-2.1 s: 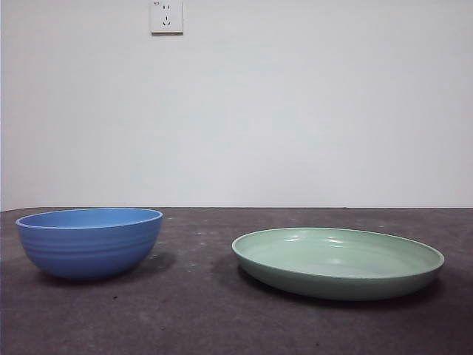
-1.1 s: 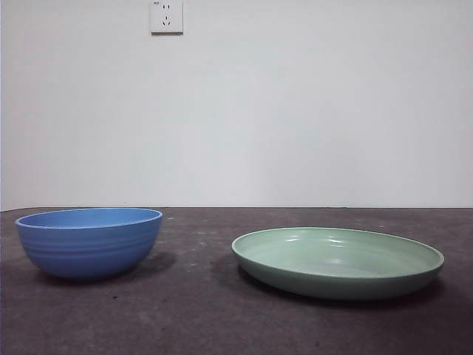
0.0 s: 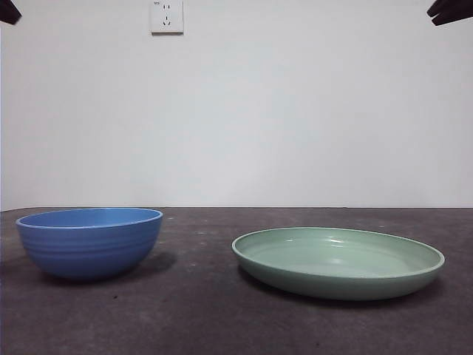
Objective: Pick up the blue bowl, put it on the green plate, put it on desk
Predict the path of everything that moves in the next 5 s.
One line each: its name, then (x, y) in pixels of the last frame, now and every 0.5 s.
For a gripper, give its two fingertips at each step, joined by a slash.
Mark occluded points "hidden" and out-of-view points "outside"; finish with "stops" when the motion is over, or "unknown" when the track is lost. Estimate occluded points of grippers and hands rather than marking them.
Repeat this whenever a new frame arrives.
blue bowl: (89, 243) (89, 243) (89, 243) (89, 243) (89, 243) (89, 243) (83, 227) (112, 182) (204, 153) (303, 201) (335, 233)
left gripper: (20, 16)/(15, 23) (25, 27)/(18, 36) outside (50, 64)/(0, 100) (65, 165)/(0, 194) (68, 218)/(8, 248) (36, 231)/(15, 245) (59, 182)/(52, 185) (156, 152)/(150, 154) (252, 190)/(243, 190) (301, 203)/(265, 206)
right gripper: (429, 14)/(434, 24) (431, 7)/(439, 37) (442, 0)/(454, 60) (440, 0)/(451, 58) (440, 0)/(451, 58) (440, 0)/(451, 58) (440, 0)/(451, 58) (450, 0)/(461, 49) outside outside outside

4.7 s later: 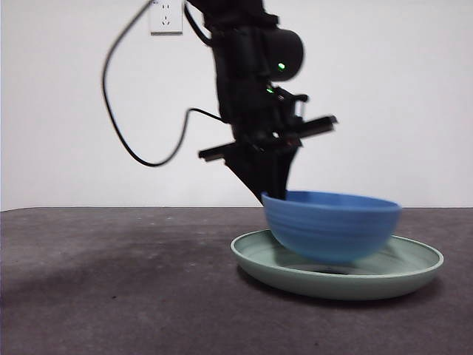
blue bowl: (332, 226) (337, 235) (338, 239) (338, 239) (338, 239) (338, 239) (338, 239) (338, 239) (335, 239) stops
left gripper: (278, 210)/(269, 209) (311, 199)/(263, 204) (296, 104)/(234, 122) outside outside outside outside outside outside outside outside
right gripper: outside outside outside outside outside outside outside (432, 204)/(472, 217) (413, 234)/(462, 249) (402, 245)/(438, 253) (402, 255)/(420, 256)

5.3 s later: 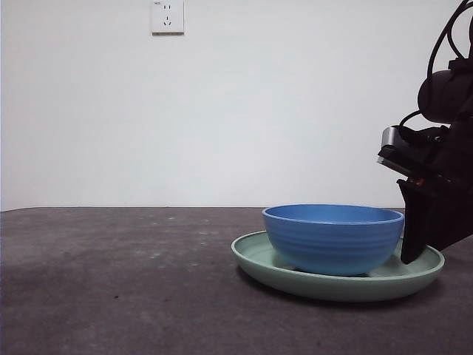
blue bowl: (333, 240) (301, 187) (224, 183) (208, 233) (210, 237) stops
green plate: (337, 265) (306, 210) (225, 209) (209, 258) stops
right gripper: (406, 263)/(415, 262) (371, 203)/(380, 201) (300, 202)/(310, 202) (286, 246)/(301, 247) (295, 209)/(333, 220) (346, 72)/(418, 87) outside outside outside outside outside

